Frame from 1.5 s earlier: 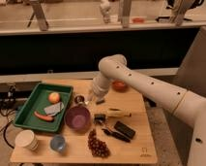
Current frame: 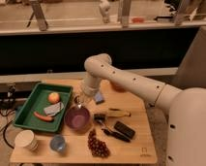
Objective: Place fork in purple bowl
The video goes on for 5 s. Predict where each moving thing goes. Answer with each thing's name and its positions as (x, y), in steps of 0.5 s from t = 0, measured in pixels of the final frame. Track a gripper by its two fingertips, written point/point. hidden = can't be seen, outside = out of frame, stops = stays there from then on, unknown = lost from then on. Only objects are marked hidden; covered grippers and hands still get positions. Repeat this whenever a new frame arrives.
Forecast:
white plastic fork: (82, 101) (82, 102) (82, 103) (81, 104) (81, 105) (81, 106) (81, 107) (80, 109) (80, 109) (79, 111) (77, 114)
robot's right gripper: (82, 103)/(81, 102) (81, 105)/(80, 104) (80, 106)/(79, 106) (80, 107)/(79, 107) (80, 108)/(79, 107) (80, 109)/(79, 108) (80, 110)/(79, 109) (80, 110)/(78, 109) (81, 112)/(77, 109) (78, 112)/(77, 111) (78, 116)/(72, 113)

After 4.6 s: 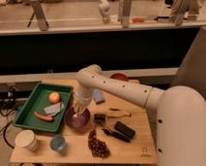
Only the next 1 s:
white plastic fork: (78, 112) (77, 114) (77, 116)
robot's right gripper: (77, 112)/(76, 112) (80, 117)/(71, 113) (86, 119)/(67, 111)

